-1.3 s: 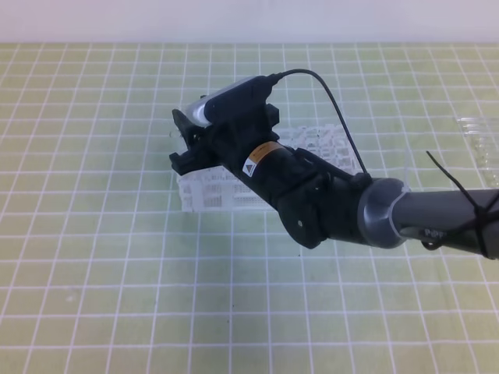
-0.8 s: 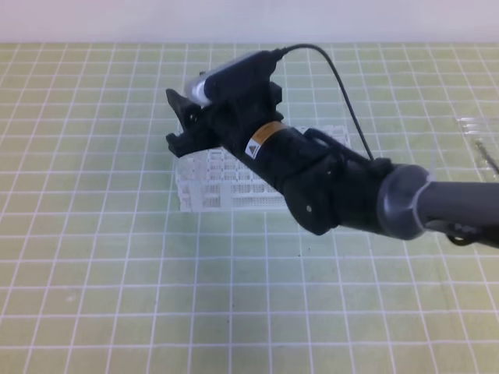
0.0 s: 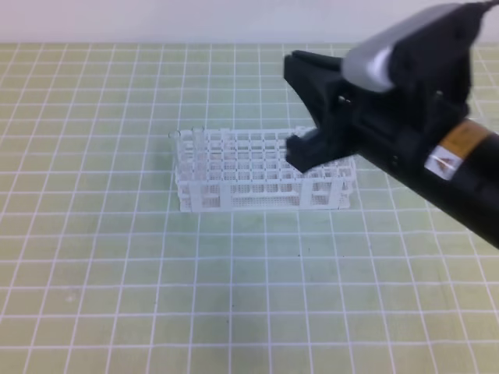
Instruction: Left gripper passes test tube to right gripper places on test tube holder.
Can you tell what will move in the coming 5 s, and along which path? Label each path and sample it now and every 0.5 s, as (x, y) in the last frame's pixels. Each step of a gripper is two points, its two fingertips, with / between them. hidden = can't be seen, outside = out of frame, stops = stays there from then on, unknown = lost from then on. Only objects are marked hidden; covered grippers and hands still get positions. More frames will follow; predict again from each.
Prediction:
right gripper: (285, 67)/(292, 54) (349, 134)/(357, 117) (345, 147)/(352, 131) outside outside outside outside outside outside outside outside

